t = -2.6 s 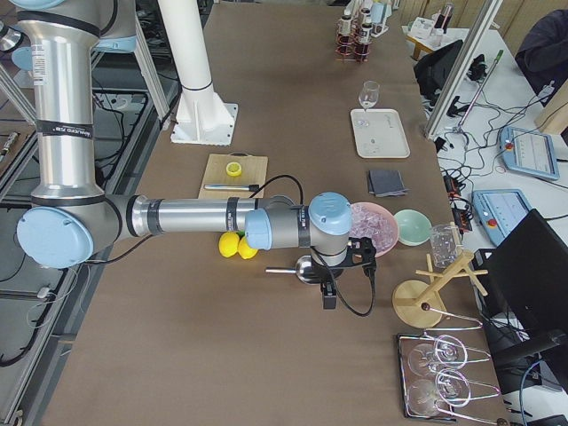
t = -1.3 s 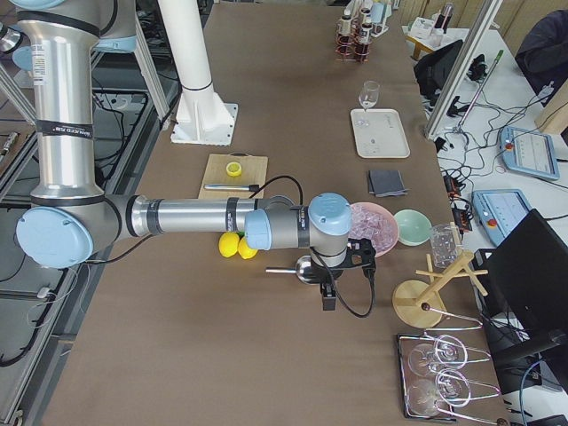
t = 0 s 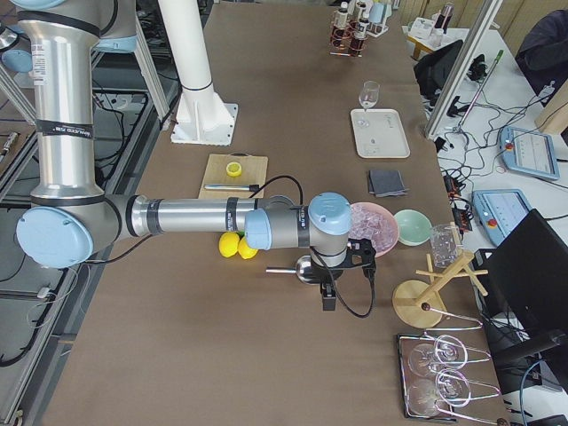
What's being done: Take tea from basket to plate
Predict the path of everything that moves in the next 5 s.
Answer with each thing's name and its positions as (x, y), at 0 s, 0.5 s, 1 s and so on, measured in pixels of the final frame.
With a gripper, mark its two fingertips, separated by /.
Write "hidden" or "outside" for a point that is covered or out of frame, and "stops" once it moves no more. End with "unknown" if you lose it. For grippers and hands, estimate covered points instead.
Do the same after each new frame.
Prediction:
copper wire bottle basket: (349, 31) (348, 37) (348, 43) (342, 55) (331, 71) (321, 86) (317, 98) (314, 104) (311, 108) (310, 110) (307, 110)
tea bottle with white cap: (359, 35) (359, 42) (360, 48) (354, 60) (343, 76) (332, 92) (328, 104) (326, 110) (323, 115) (322, 118) (319, 118)
tea bottle with white cap: (339, 26) (338, 33) (337, 40) (331, 51) (321, 65) (311, 80) (307, 92) (304, 98) (302, 102) (300, 105) (298, 106)
tea bottle with white cap: (358, 22) (357, 27) (356, 32) (350, 42) (340, 55) (330, 69) (327, 82) (325, 87) (322, 90) (320, 91) (317, 92)
robot's left gripper: outside outside (354, 2)/(358, 1) (349, 8)/(353, 7) (334, 30)/(339, 30) (325, 44)/(330, 44) (321, 54)/(326, 54) (317, 63)/(321, 63) (313, 68)/(318, 68) (311, 73)/(316, 73) (310, 73)/(315, 74)

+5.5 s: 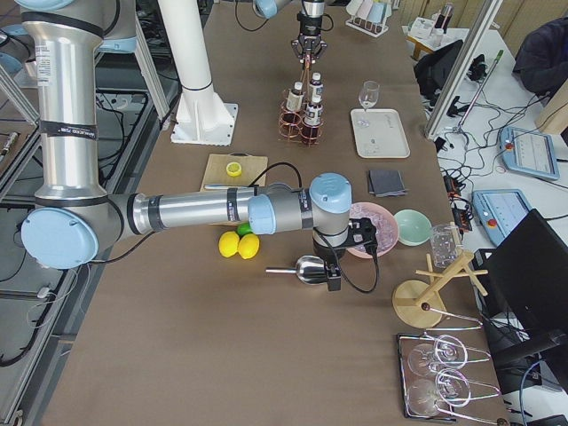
robot's left gripper: (305, 69)/(310, 70) (304, 69)/(309, 70) (301, 71)/(306, 72) (298, 72)/(303, 72) (298, 72)/(303, 72) (296, 74)/(301, 74) (295, 73)/(300, 74) (295, 73)/(300, 73) (294, 73)/(299, 73) (296, 71)/(301, 71) (300, 72)/(305, 72)
robot's right gripper: (327, 258)/(332, 287) (335, 244)/(343, 272) (336, 239)/(345, 267) (336, 237)/(345, 264) (337, 236)/(346, 263) (337, 236)/(347, 263) (337, 234)/(346, 261) (339, 226)/(349, 253) (344, 215)/(355, 241) (344, 207)/(357, 231) (344, 174)/(359, 196)

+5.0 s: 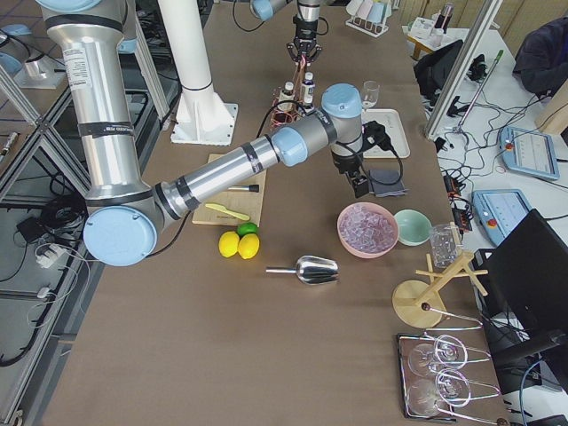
robot's right gripper: (344, 176)/(359, 198) (342, 138)/(361, 155) (330, 116)/(349, 130) (316, 94)/(334, 107) (301, 89)/(319, 102) (301, 91)/(319, 102) (302, 94)/(319, 105) (302, 96)/(317, 106) (302, 97)/(314, 105) (305, 100)/(311, 104) (301, 99)/(308, 103)

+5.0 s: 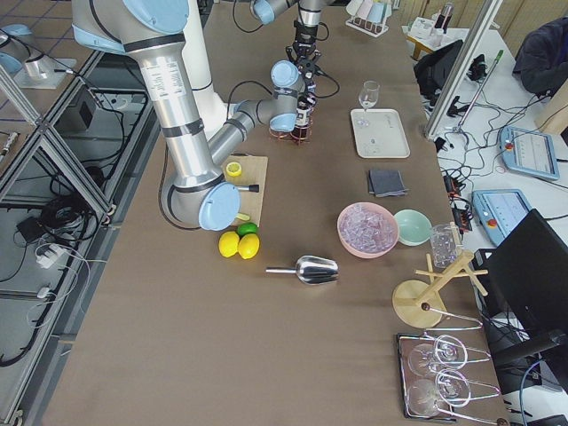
tea bottle with white cap: (302, 117) (304, 112) (307, 108) (310, 103) (329, 101) (350, 99) (375, 106) (392, 112) (389, 116) (386, 120) (383, 123)
robot's right gripper: (302, 99)/(308, 104) (298, 95)/(305, 99) (302, 91)/(309, 95) (310, 82)/(318, 86) (325, 68)/(333, 73) (354, 71)/(362, 76) (383, 78)/(392, 82) (400, 88)/(408, 92) (391, 100)/(398, 103) (387, 103)/(394, 107) (386, 101)/(393, 104)

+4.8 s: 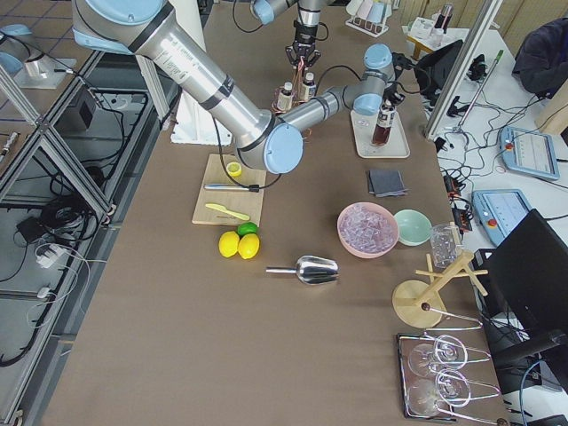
copper wire bottle basket: (293, 113) (293, 113) (293, 113) (293, 113) (294, 110) (297, 99) (303, 85) (310, 64) (318, 43) (323, 27) (323, 21)
tea bottle with white cap: (283, 106) (283, 106) (283, 106) (283, 106) (284, 104) (289, 94) (296, 81) (303, 60) (311, 39) (317, 23) (318, 17)
tea bottle with white cap: (306, 96) (306, 96) (306, 96) (306, 96) (307, 94) (311, 86) (316, 74) (323, 54) (331, 34) (336, 20) (336, 15)
robot's left gripper: (297, 75)/(302, 76) (297, 75)/(302, 76) (297, 75)/(302, 76) (297, 75)/(302, 76) (297, 75)/(302, 76) (296, 66)/(301, 67) (308, 43)/(312, 43) (319, 21)/(324, 22) outside/(327, 1) outside outside
robot's right gripper: (386, 101)/(393, 105) (386, 101)/(392, 105) (385, 102)/(392, 106) (383, 103)/(390, 107) (379, 99)/(393, 107) (381, 92)/(399, 103) (378, 93)/(398, 106) (373, 113)/(390, 135) (356, 180)/(366, 207) (340, 245)/(342, 274) (330, 265)/(332, 295)

